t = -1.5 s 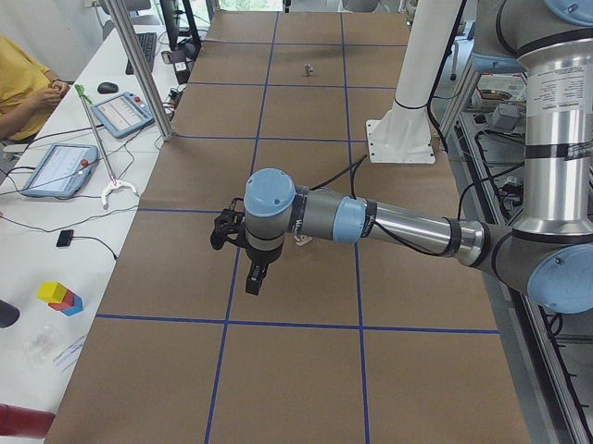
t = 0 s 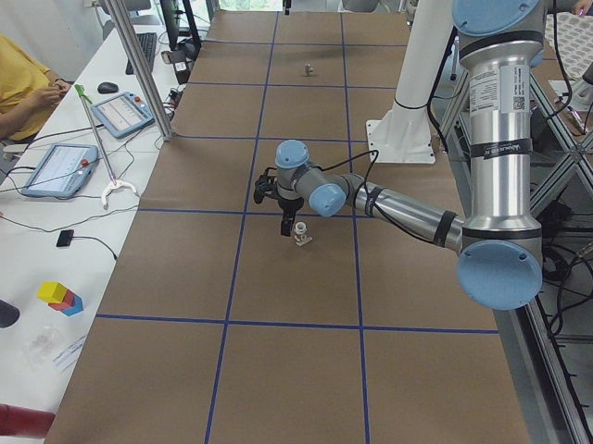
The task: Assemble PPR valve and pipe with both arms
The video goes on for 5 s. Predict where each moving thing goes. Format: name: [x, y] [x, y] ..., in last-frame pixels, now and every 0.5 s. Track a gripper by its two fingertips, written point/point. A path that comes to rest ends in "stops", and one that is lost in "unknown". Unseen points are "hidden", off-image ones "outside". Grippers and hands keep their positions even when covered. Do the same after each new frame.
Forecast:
white PPR valve: [302, 235] [302, 235] [302, 235] [302, 235] [302, 235] [300, 230] [296, 218] [289, 195] [281, 163] [278, 138] [283, 129]
robot's left gripper: [287, 236]/[293, 214] [294, 241]/[300, 220] [294, 243]/[300, 222] [298, 243]/[303, 223] [300, 242]/[305, 224] [303, 240]/[305, 230] [300, 231]/[303, 221] [288, 197]/[290, 188] [283, 163]/[284, 155] [279, 139]/[279, 132] [289, 131]/[289, 126]

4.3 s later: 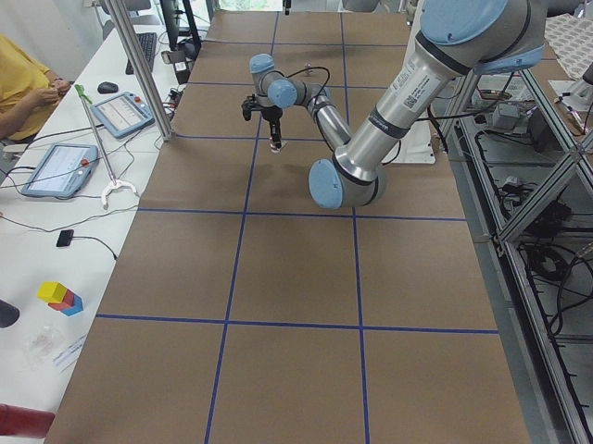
white PPR valve: [276, 143] [281, 130] [285, 129] [289, 130] stops
robot's left gripper: [279, 147]/[279, 140] [285, 132]/[284, 125] [293, 133]/[293, 128] [292, 134]/[293, 127] [292, 133]/[292, 124] [285, 127]/[286, 113] [277, 153]/[283, 136] [258, 204]/[272, 183] [257, 253]/[275, 229] [258, 259]/[276, 235] [258, 260]/[276, 236]
robot's right gripper: [286, 15]/[284, 7] [287, 15]/[284, 7] [287, 15]/[284, 7] [287, 15]/[284, 7] [287, 15]/[284, 7] [286, 17]/[284, 9] [284, 29]/[283, 22] [290, 50]/[290, 44] [303, 64]/[302, 56] [309, 71]/[308, 61] [309, 71]/[308, 66]

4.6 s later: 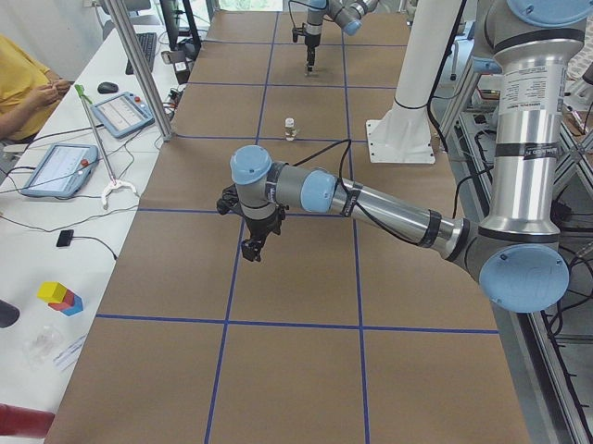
small metal pipe fitting: [309, 69] [309, 69] [309, 69] [309, 69] [307, 70] [301, 72] [296, 74] [292, 80] [289, 88] [289, 97] [289, 104]
robot's left gripper: [258, 260]/[276, 235] [258, 260]/[276, 236] [258, 259]/[276, 235] [258, 259]/[276, 235] [258, 259]/[276, 235] [258, 259]/[277, 235] [260, 284]/[275, 256] [268, 341]/[275, 305] [273, 344]/[276, 307] stops
robot's right gripper: [309, 71]/[308, 62] [309, 71]/[308, 66] [309, 71]/[308, 66] [308, 71]/[307, 66] [307, 70]/[307, 66] [305, 69]/[304, 66] [297, 72]/[297, 69] [287, 74]/[288, 71] [285, 82]/[286, 79] [283, 104]/[285, 100] [284, 110]/[287, 106]

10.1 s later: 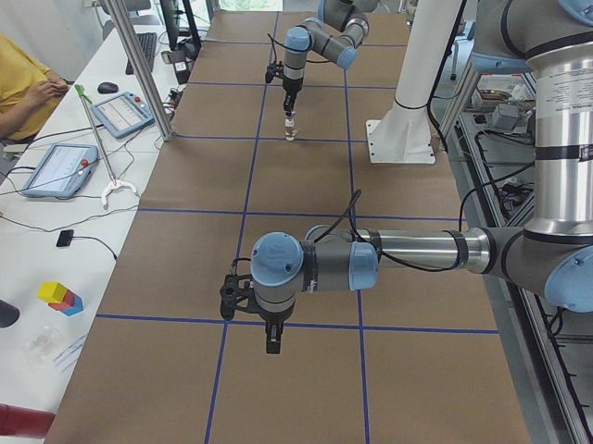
robot's left gripper: [273, 344]/[276, 307] [273, 344]/[276, 307] [274, 346]/[277, 308] [276, 343]/[273, 306] [266, 329]/[266, 293] [265, 326]/[273, 293] [269, 325]/[277, 292] [272, 320]/[280, 287] [273, 318]/[281, 285] [278, 318]/[286, 285] [283, 318]/[290, 285]
robot's right gripper: [288, 115]/[290, 111] [286, 117]/[291, 104] [283, 114]/[288, 100] [263, 92]/[268, 80] [252, 60]/[255, 49] [259, 36]/[258, 27] [272, 21]/[269, 12] [288, 16]/[285, 8] [294, 10]/[291, 2] [295, 5]/outside [296, 4]/outside

